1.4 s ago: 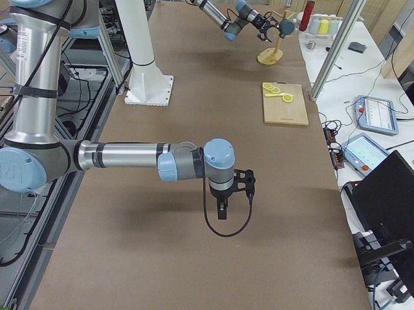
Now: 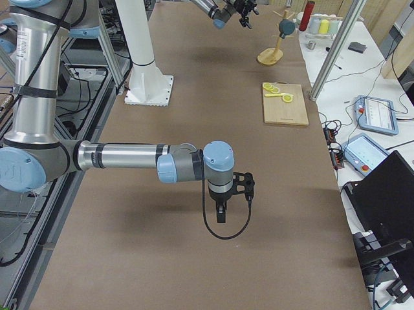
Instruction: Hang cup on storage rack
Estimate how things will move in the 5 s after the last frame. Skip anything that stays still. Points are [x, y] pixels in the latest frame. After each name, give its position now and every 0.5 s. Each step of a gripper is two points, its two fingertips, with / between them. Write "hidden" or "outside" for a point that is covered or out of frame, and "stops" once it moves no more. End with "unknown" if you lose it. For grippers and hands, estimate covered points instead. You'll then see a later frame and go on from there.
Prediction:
robot's left gripper: [251, 29]/[257, 17] [246, 25]/[246, 18] [249, 13]/[243, 14] [255, 3]/[248, 10] outside/[245, 5] outside/[232, 3] outside/[225, 3] outside/[221, 2] stops
robot's right gripper: [222, 196]/[222, 219] [218, 200]/[217, 222] [216, 201]/[215, 223] [214, 202]/[212, 225] [211, 204]/[209, 227] [208, 205]/[206, 228] [207, 205]/[205, 228] [205, 207]/[204, 230] stops

